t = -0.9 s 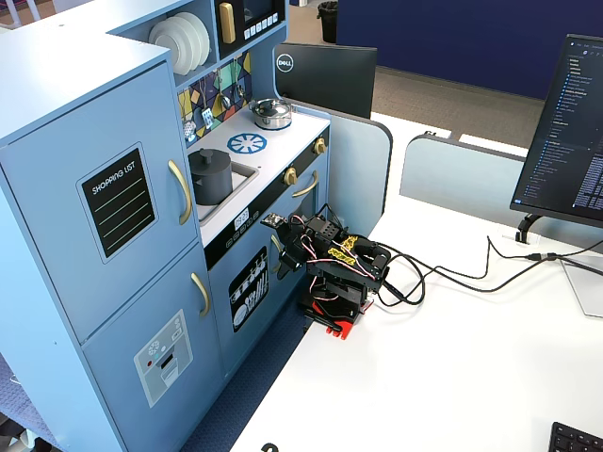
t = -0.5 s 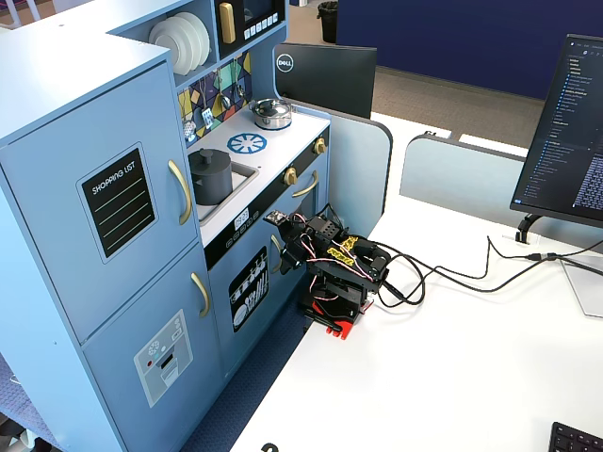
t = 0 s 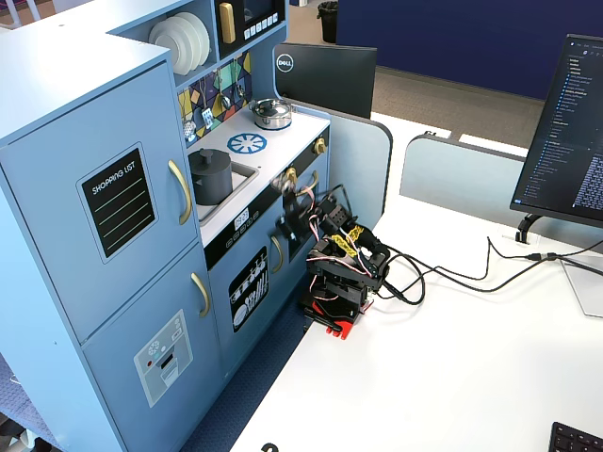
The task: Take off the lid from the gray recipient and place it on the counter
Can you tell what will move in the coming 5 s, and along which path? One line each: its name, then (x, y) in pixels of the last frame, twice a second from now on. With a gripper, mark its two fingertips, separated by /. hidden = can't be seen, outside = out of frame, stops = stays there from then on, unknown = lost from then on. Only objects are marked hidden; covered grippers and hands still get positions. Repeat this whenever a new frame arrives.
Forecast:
gray pot lid: (209, 160) (209, 160) (209, 160) (209, 160) (209, 160) (209, 160) (206, 150) (247, 130) (262, 138) (264, 149) (265, 151)
black robot gripper: (268, 235)/(276, 224) (231, 167)/(246, 157) (216, 164)/(231, 153) (203, 163)/(216, 151) (197, 164)/(206, 152) (197, 162)/(203, 153) (198, 150)/(203, 142) (240, 128)/(248, 124) (256, 136)/(263, 133) (257, 148)/(265, 144) (257, 151)/(268, 146)

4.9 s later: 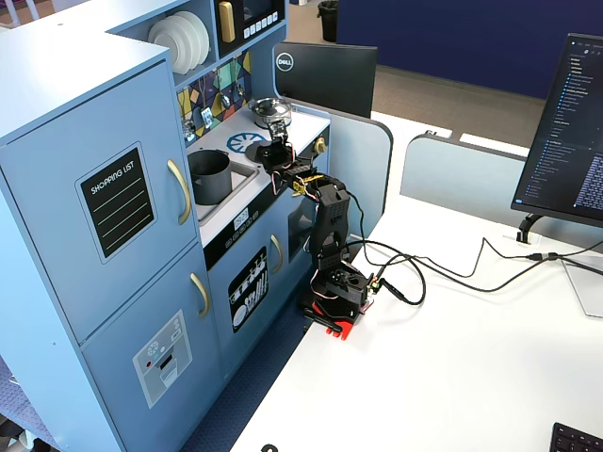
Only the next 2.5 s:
black robot gripper: (258, 151)/(267, 146) (253, 151)/(273, 144) (247, 147)/(273, 139) (257, 196)/(270, 186) (267, 238)/(271, 227) (276, 267)/(279, 261)

